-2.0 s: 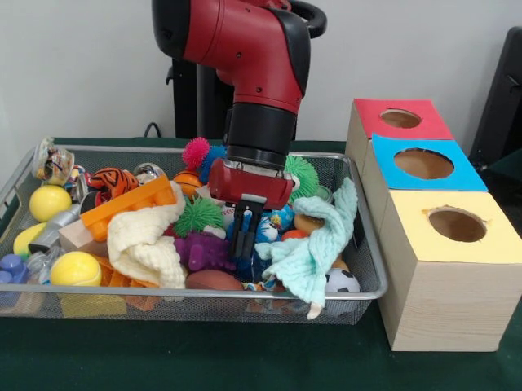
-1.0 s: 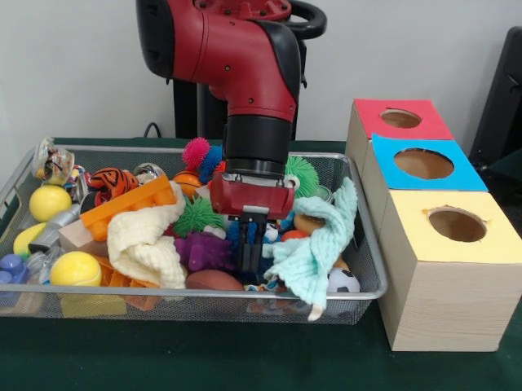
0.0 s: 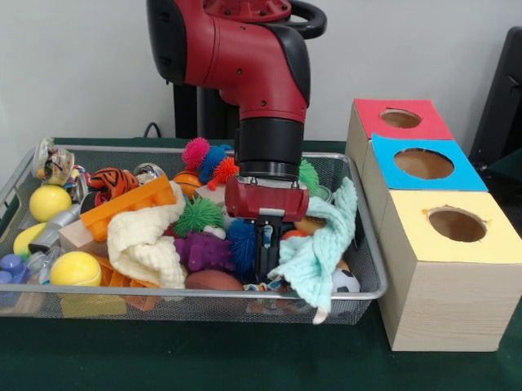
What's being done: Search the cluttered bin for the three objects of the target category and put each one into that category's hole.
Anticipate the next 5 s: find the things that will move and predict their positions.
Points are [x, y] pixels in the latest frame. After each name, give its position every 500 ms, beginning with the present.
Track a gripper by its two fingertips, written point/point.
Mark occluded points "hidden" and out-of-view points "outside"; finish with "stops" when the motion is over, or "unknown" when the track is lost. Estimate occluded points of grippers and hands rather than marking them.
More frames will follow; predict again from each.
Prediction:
mint green knitted cloth: [318, 249] [321, 251] [324, 253] [324, 253] [328, 253] [331, 253] [328, 253] [319, 252] [316, 251] [312, 250] [312, 250]
gripper: [263, 272]/[263, 272] [271, 274]/[271, 274] [282, 280]/[282, 280] [283, 290]/[283, 290] [293, 288]/[271, 288] [297, 284]/[271, 283] [288, 286]/[263, 284] [271, 298]/[246, 295] [268, 299]/[243, 297] [250, 300]/[250, 300] [248, 301]/[248, 301]

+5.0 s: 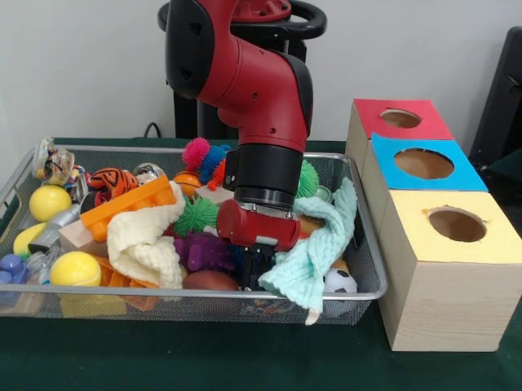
polka dot cloth: [268, 302] [263, 296] [253, 272] [248, 253] [248, 214] [254, 174] [271, 137] [306, 120] [348, 107] [385, 101] [416, 112]
mint green knitted cloth: [312, 250] [311, 248] [309, 235] [312, 233] [314, 246] stops
gripper: [248, 301]/[248, 301] [240, 280]/[240, 280] [232, 245]/[232, 245] [236, 211]/[236, 211] [239, 168]/[239, 168] [241, 122]/[241, 122] [255, 82]/[255, 82] [286, 69]/[286, 69] [336, 64]/[336, 64] [370, 61]/[370, 61] [400, 81]/[400, 81]

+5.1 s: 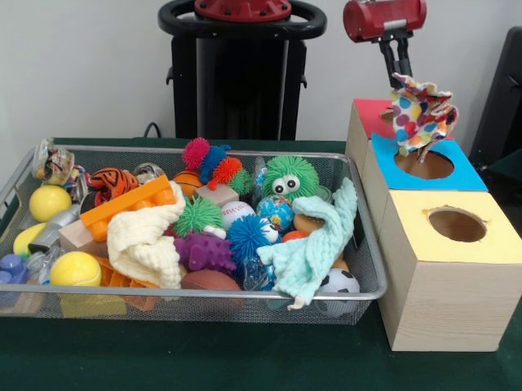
polka dot cloth: [423, 116] [411, 119] [400, 121] [395, 120] [399, 114] [409, 105] [409, 117] [423, 147] [423, 157] [422, 158] [428, 160]
gripper: [401, 83]/[401, 83] [382, 92]/[382, 92] [373, 89]/[373, 89] [375, 83]/[375, 83] [385, 73]/[385, 73] [395, 58]/[395, 58] [392, 69]/[392, 69] [397, 115]/[397, 115] [387, 135]/[387, 135] [381, 134]/[381, 134] [388, 135]/[388, 135]

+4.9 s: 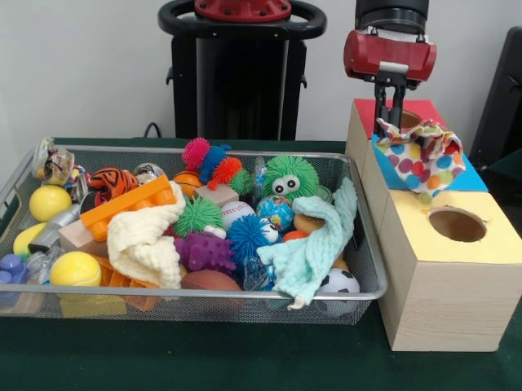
polka dot cloth: [423, 158] [437, 166] [441, 172] [441, 182] [437, 194] [433, 198] [439, 202] [452, 208] [456, 211] stops
gripper: [381, 133]/[381, 133] [397, 140]/[397, 140] [408, 146]/[408, 146] [407, 155]/[407, 155] [406, 169]/[406, 169] [399, 181]/[399, 181] [398, 190]/[398, 190] [420, 197]/[420, 197] [424, 202]/[424, 202] [424, 215]/[424, 215] [426, 217]/[426, 217]

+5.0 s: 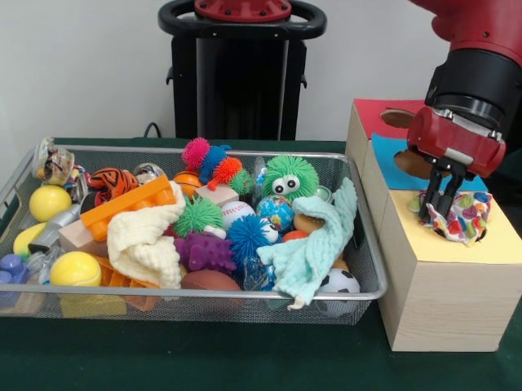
polka dot cloth: [457, 215] [454, 215] [454, 215] [454, 215] [454, 215] [451, 214] [451, 215] [450, 222] [450, 228] stops
gripper: [426, 218]/[426, 218] [427, 220]/[427, 220] [427, 221]/[427, 221] [428, 221]/[428, 221] [428, 221]/[428, 221] [425, 230]/[405, 218] [416, 234]/[396, 221] [412, 242]/[388, 232] [404, 266]/[371, 263] [417, 261]/[384, 262] [423, 259]/[391, 261]

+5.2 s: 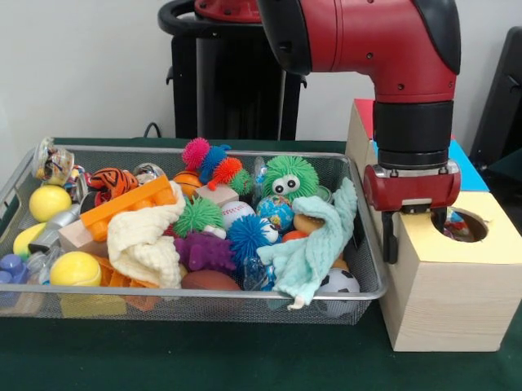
polka dot cloth: [453, 230] [454, 223] [457, 213] [471, 220] [465, 220] [456, 221] hidden hidden hidden hidden hidden
wooden sorting box with three holes: [433, 226] [434, 222] [436, 218] [445, 222] [443, 222] [435, 224] stops
gripper: [424, 258]/[392, 261] [425, 250]/[393, 254] [430, 227]/[397, 232] [447, 216]/[415, 220] [449, 206]/[418, 209] [436, 196]/[405, 199] [463, 180]/[434, 182] [473, 166]/[444, 168] [438, 163]/[409, 163] [383, 167]/[354, 163] [268, 177]/[237, 172]

